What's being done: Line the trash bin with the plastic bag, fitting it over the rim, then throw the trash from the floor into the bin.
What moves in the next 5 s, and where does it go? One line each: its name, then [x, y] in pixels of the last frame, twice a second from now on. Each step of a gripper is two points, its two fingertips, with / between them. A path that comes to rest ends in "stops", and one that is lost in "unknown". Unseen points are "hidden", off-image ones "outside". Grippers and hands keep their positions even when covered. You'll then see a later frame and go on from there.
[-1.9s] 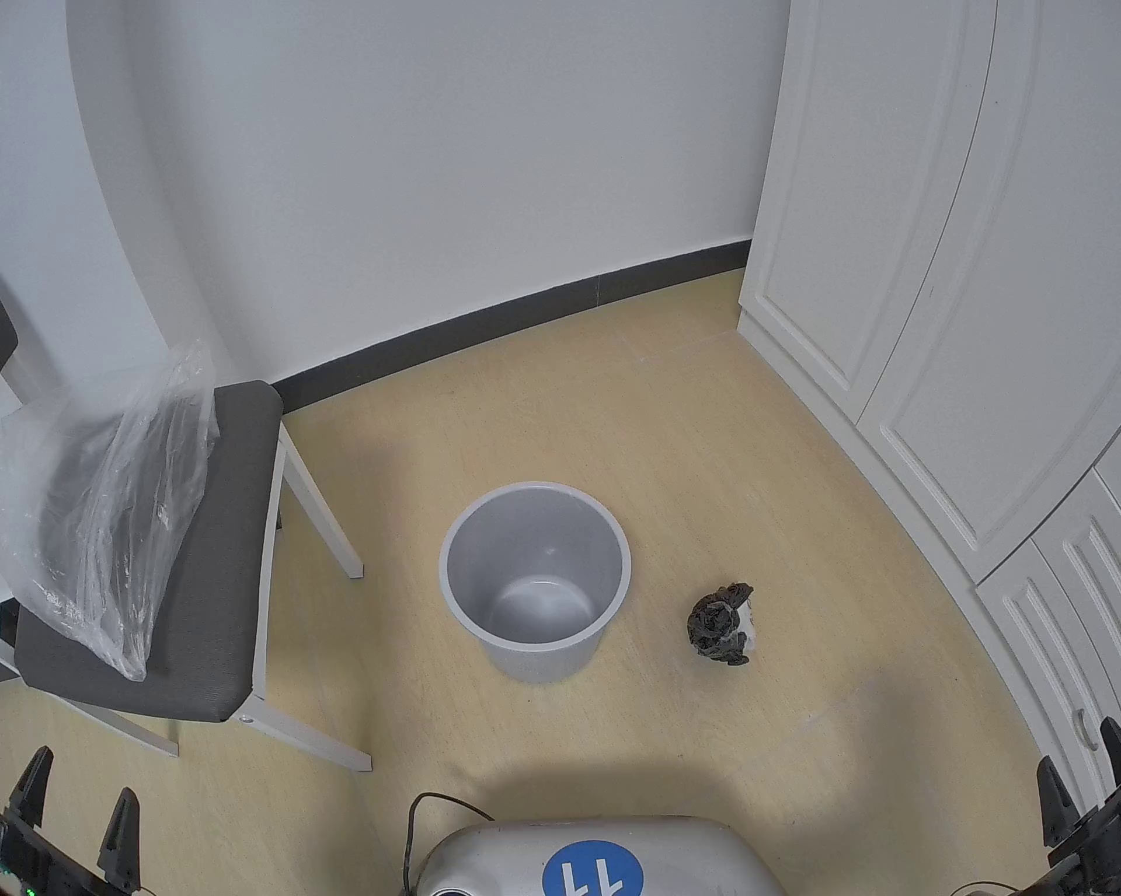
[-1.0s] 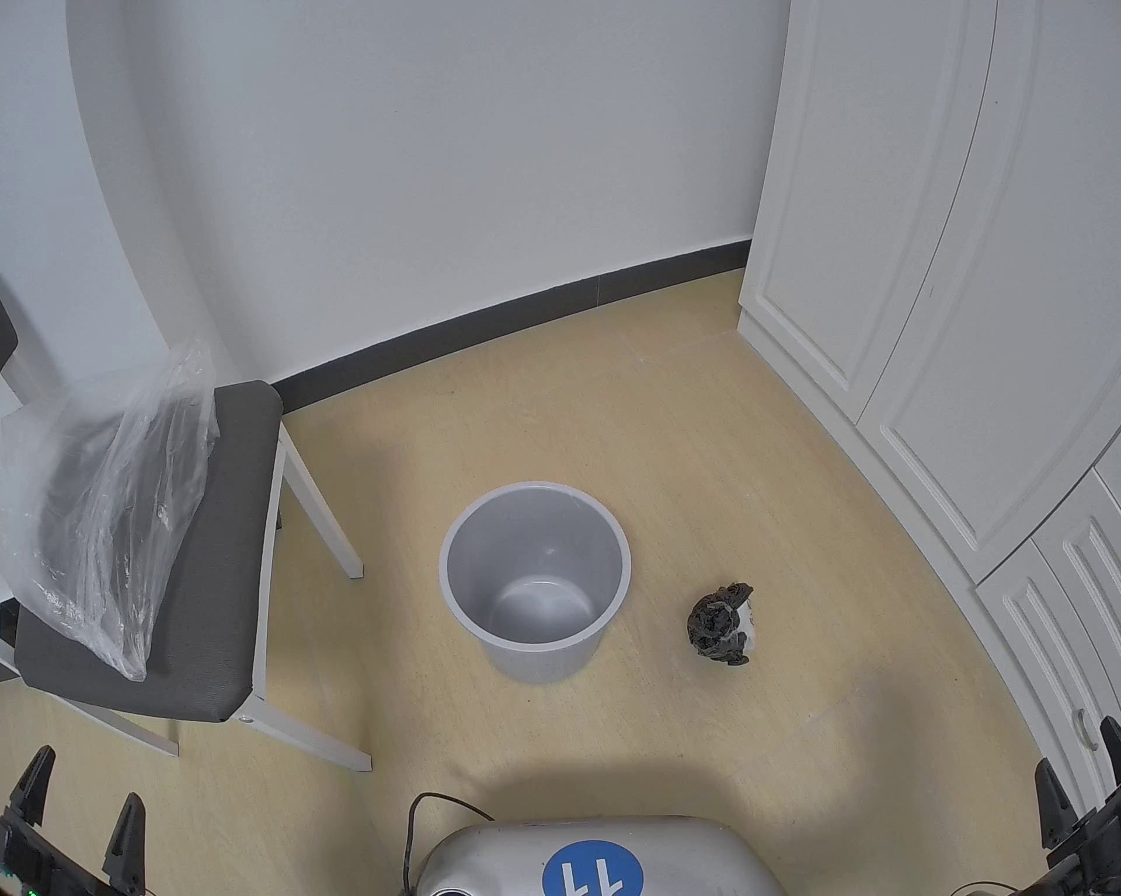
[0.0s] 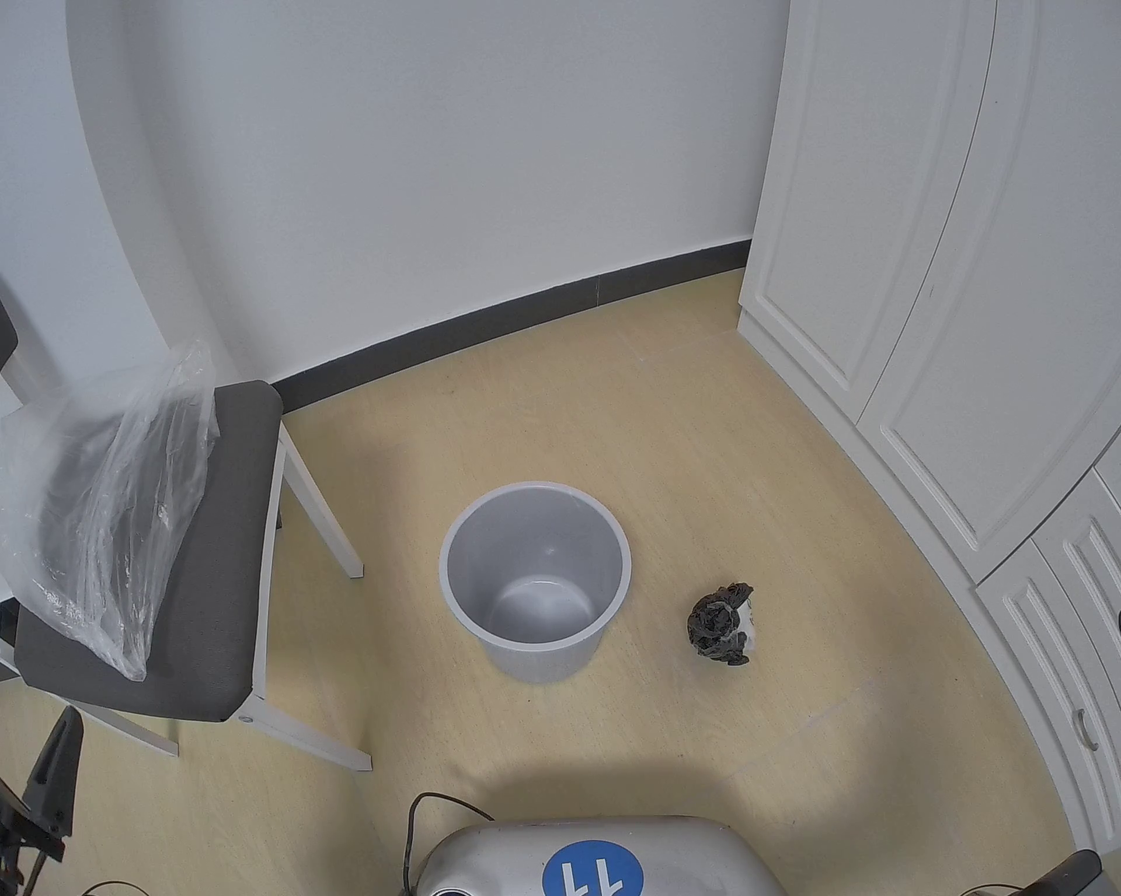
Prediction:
clear plastic bag: [109, 502] [109, 502] [109, 502] [109, 502] [109, 502] [102, 501] [88, 501] stops
robot's left gripper: outside/[71, 707] outside/[81, 602] [3, 489]/[92, 547] [44, 513]/[130, 574] [37, 549]/[118, 603] outside/[75, 583] outside/[25, 576] outside/[53, 593] [15, 534]/[87, 592] [17, 542]/[89, 601] outside/[69, 597]
robot's right gripper: outside [1108, 409]/outside [1043, 385]/[1104, 415] [1043, 399]/[1105, 422] [1045, 403]/[1106, 425] [1058, 397]/[1117, 420] [1063, 397]/outside [1054, 410]/[1115, 428] [1047, 419]/[1109, 434] [1043, 422]/[1106, 436] [1040, 430]/[1104, 441]

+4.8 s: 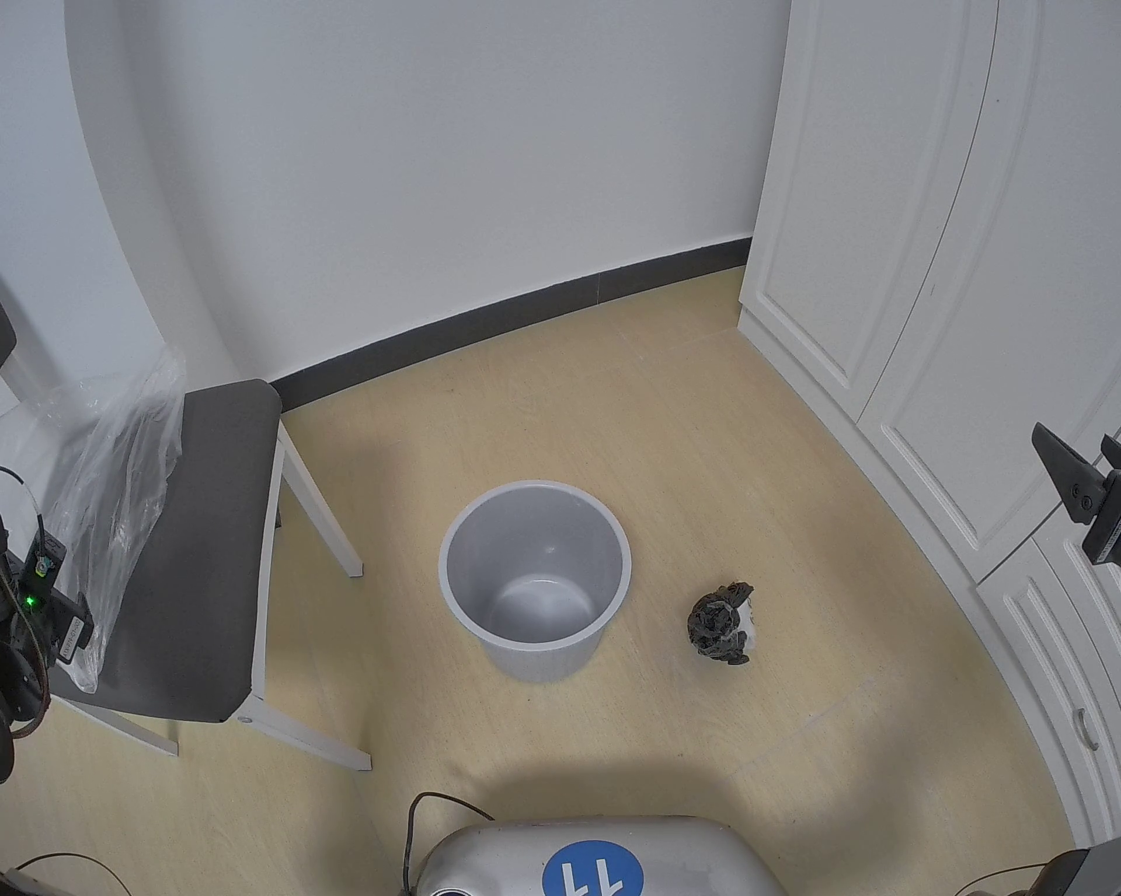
clear plastic bag: [82, 504] [82, 504] [82, 503] [81, 502] [93, 498] [109, 494] [150, 515] [191, 539] [239, 571] [302, 614] [369, 657]
robot's left gripper: [6, 539]/[77, 597] [3, 551]/[73, 608] [20, 566]/[69, 607] [45, 593]/[49, 597] [71, 544]/[75, 547] [125, 480]/[130, 481] [168, 472]/[173, 473] [191, 503]/[196, 506] [235, 541]/[240, 546] [285, 580]/[290, 586] [314, 578]/[319, 585]
robot's right gripper: [1040, 429]/[1105, 440] [1035, 435]/[1101, 445] [1031, 442]/[1098, 450] [1026, 446]/[1093, 452] [1009, 452]/[1078, 458] [979, 460]/[1051, 473] [865, 472]/[948, 480] [819, 433]/[897, 463] [761, 443]/[843, 485] [701, 503]/[785, 537] [682, 628]/[765, 628]

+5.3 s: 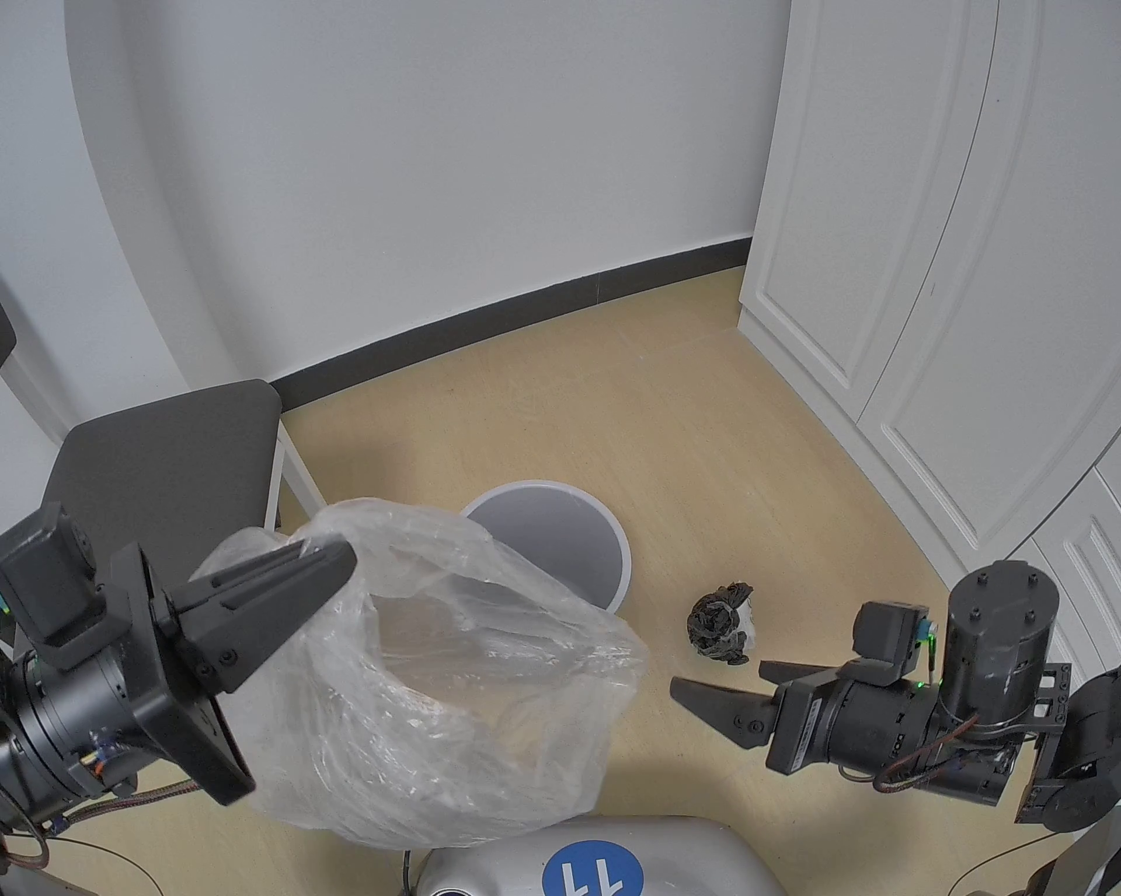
clear plastic bag: [419, 675] [489, 675] [489, 649] [472, 609] [462, 609] [455, 645] [447, 670] [438, 684] [440, 674] [475, 636] [537, 643]
robot's left gripper: [341, 546]/[346, 552] [352, 548]/[358, 554] [329, 541]/[334, 547] [330, 546]/[335, 552] [331, 550]/[336, 556] [335, 555]/[340, 561] [343, 563]/[348, 569] [344, 576]/[349, 583] [322, 592]/[325, 601] [337, 591]/[341, 599] [379, 574]/[385, 578]
robot's right gripper: [677, 684]/[762, 667] [670, 703]/[755, 688] [678, 673]/[758, 670] [676, 589]/[744, 606] [671, 584]/[736, 603] [658, 603]/[723, 622] [640, 652]/[707, 662] [624, 700]/[694, 701] [639, 678]/[678, 682] [673, 641]/[677, 641] [742, 581]/[746, 582]

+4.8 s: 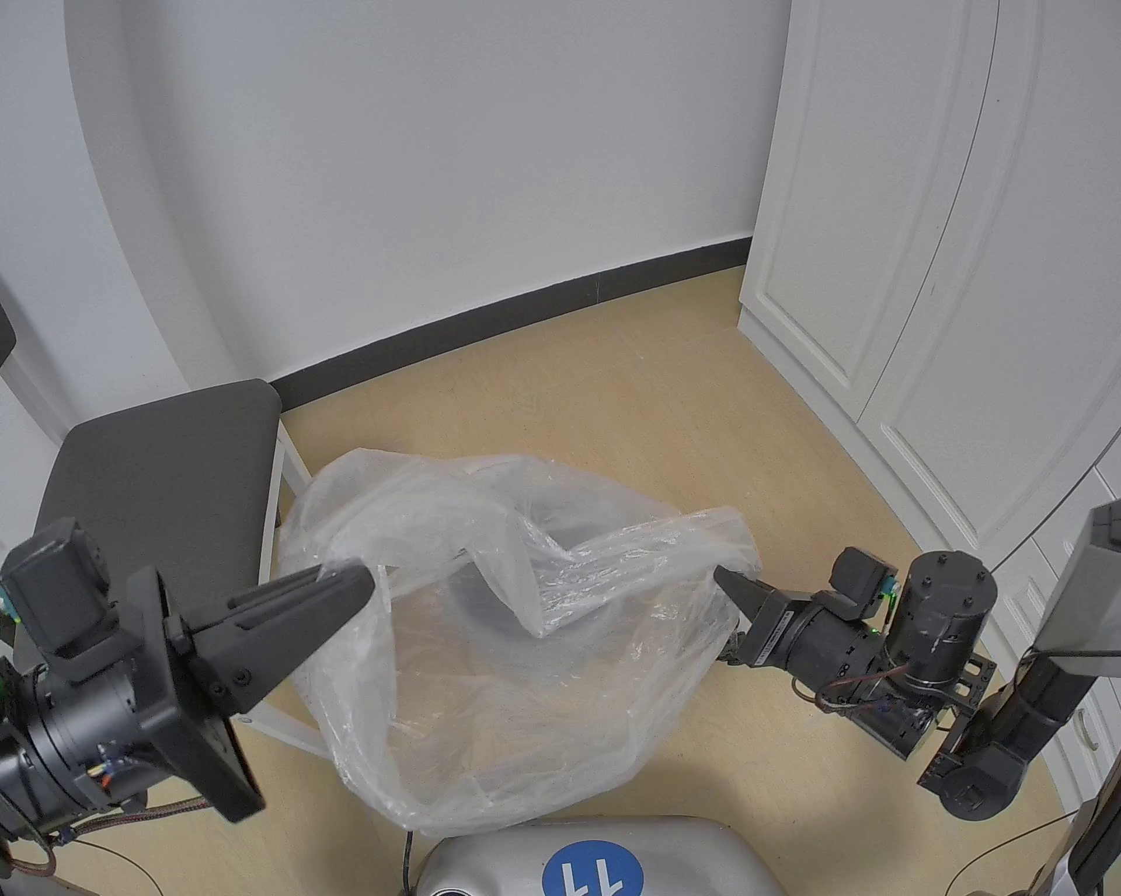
clear plastic bag: [508, 626] [582, 669] [598, 600] [615, 532] [591, 536] [567, 539] [550, 545] [536, 554] stops
robot's left gripper: [359, 572]/[364, 577] [398, 584]/[404, 587] [403, 565]/[408, 568] [446, 432]/[452, 433] [495, 420]/[501, 420] [482, 424]/[487, 424] [477, 428]/[482, 428] [475, 440]/[481, 440] stops
robot's right gripper: [719, 572]/[723, 572] [785, 616]/[789, 616] [833, 510]/[837, 511] [773, 437]/[778, 438] [710, 416]/[714, 418] [650, 453]/[654, 455] [630, 483]/[634, 484] [617, 512]/[621, 513] [622, 547]/[627, 549] [622, 520]/[626, 522] [625, 517]/[629, 519]

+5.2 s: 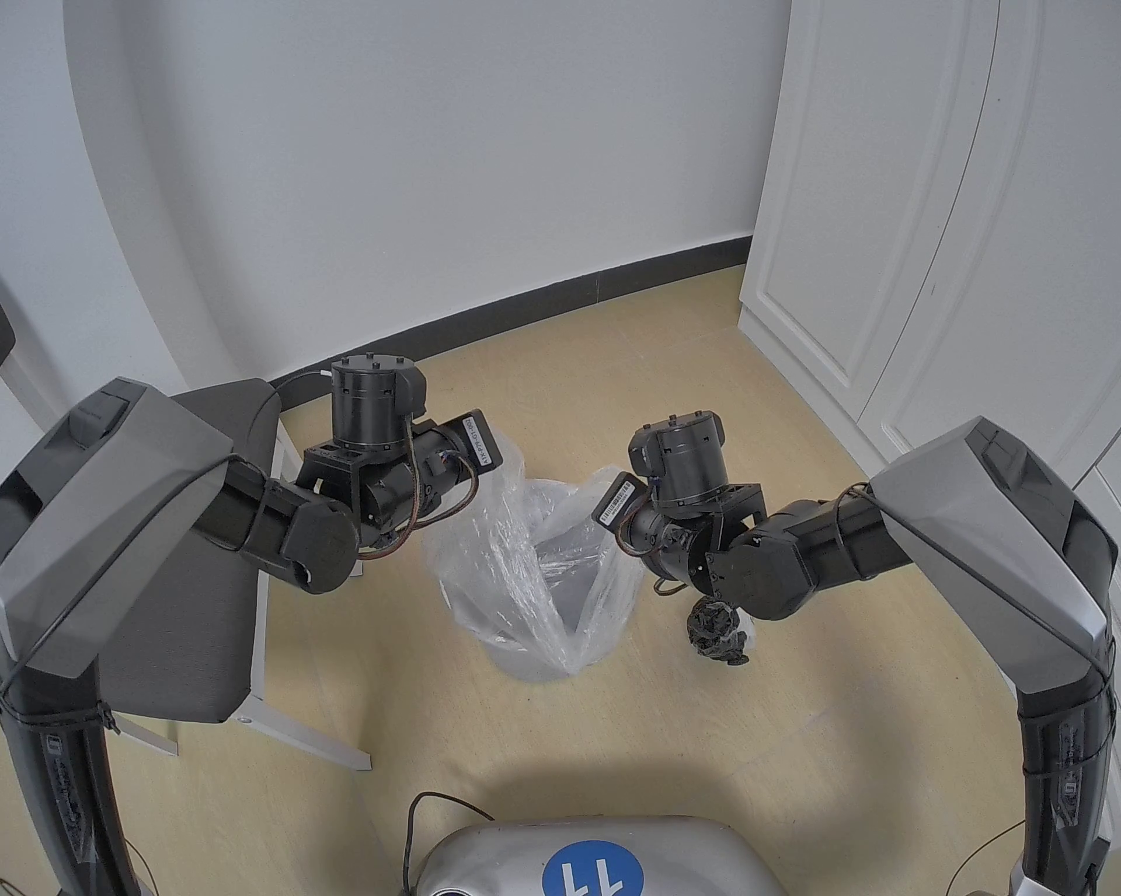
clear plastic bag: [534, 558] [541, 544] [560, 543] [565, 550] [569, 557] [571, 563] [570, 565] [565, 573] [561, 581] [556, 577] [539, 572]
robot's left gripper: [477, 434]/[481, 432] [485, 429]/[489, 427] [510, 462]/[514, 460] [514, 479]/[518, 477] [520, 485]/[524, 483] [514, 465]/[518, 464] [511, 469]/[515, 467] [514, 481]/[518, 480] [507, 486]/[511, 484] [476, 484]/[481, 483] [435, 509]/[440, 510]
robot's right gripper: [622, 511]/[625, 514] [625, 462]/[628, 465] [634, 443]/[638, 445] [629, 480]/[633, 481] [645, 491]/[649, 492] [650, 495]/[653, 496] [650, 501]/[654, 502] [634, 509]/[638, 509] [622, 536]/[626, 536] [637, 523]/[641, 524] [641, 504]/[645, 506]

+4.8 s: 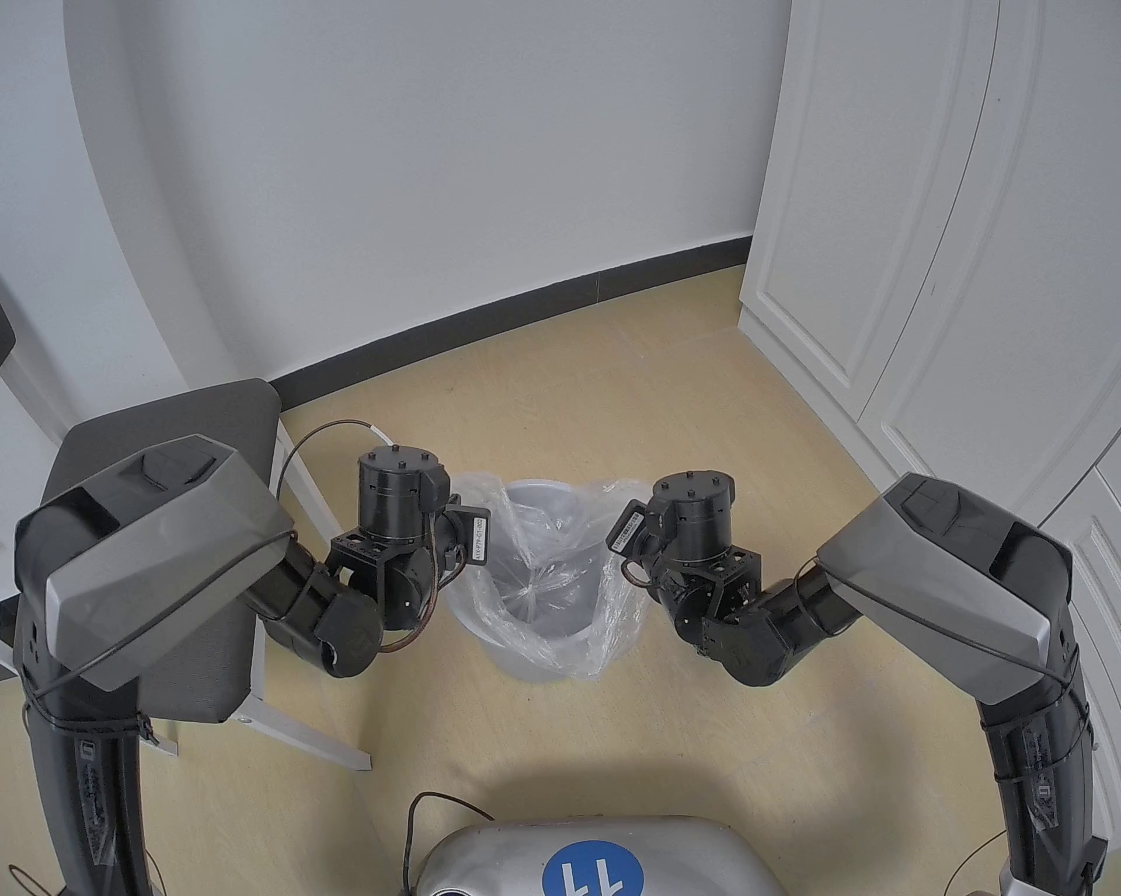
clear plastic bag: [546, 572] [529, 572] [527, 577] [536, 585] [545, 593] [551, 600] [556, 593] [558, 597] stops
robot's left gripper: [450, 499]/[454, 500] [408, 506]/[413, 507] [410, 516]/[414, 518] [403, 551]/[408, 552] [409, 580]/[414, 582] [426, 592]/[430, 594] [421, 578]/[425, 580] [421, 582]/[426, 583] [422, 583]/[427, 585] [422, 582]/[426, 584] [416, 585]/[433, 591]
robot's right gripper: [644, 512]/[647, 514] [633, 511]/[637, 513] [635, 532]/[638, 534] [678, 532]/[682, 534] [686, 567]/[690, 568] [690, 585]/[694, 586] [707, 587]/[711, 587] [699, 595]/[703, 596] [660, 605]/[736, 603] [698, 621]/[765, 609] [729, 561]/[797, 555]

